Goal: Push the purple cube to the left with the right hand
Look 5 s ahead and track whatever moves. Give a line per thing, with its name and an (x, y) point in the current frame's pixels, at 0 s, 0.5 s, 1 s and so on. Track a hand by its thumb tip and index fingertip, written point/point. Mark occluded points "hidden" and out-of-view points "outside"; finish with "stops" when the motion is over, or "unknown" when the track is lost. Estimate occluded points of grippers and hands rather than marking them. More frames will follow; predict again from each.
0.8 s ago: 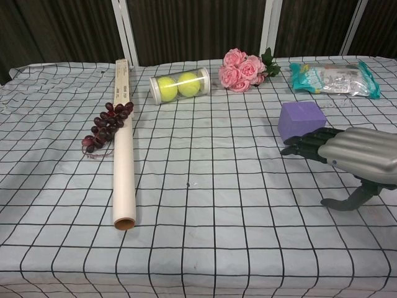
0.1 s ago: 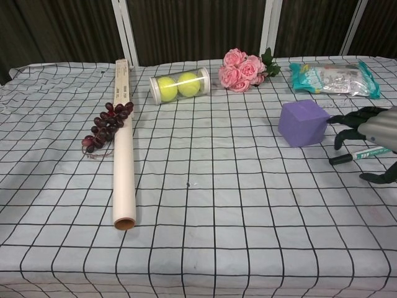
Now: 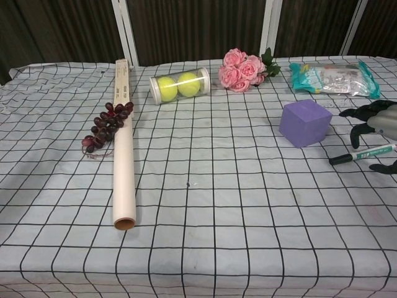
purple cube: (305, 123) (305, 123) (305, 123) (305, 123) (305, 123) (304, 123) (296, 124) (269, 123) (236, 122) (220, 123) (220, 123)
green and white marker with black cap: (362, 155) (362, 155) (363, 154) (385, 135) (384, 112) (365, 110) (346, 116) (322, 118) (288, 119) (296, 119) (320, 135)
five-fingered robot hand: (370, 167)/(356, 148) (364, 161)/(360, 148) (365, 159)/(368, 149) (386, 140)/(388, 130) (385, 117)/(390, 107) (366, 115)/(373, 106) (345, 122)/(351, 113) (316, 124)/(320, 115) (284, 125)/(288, 115) (292, 125)/(296, 115) (324, 141)/(310, 122)

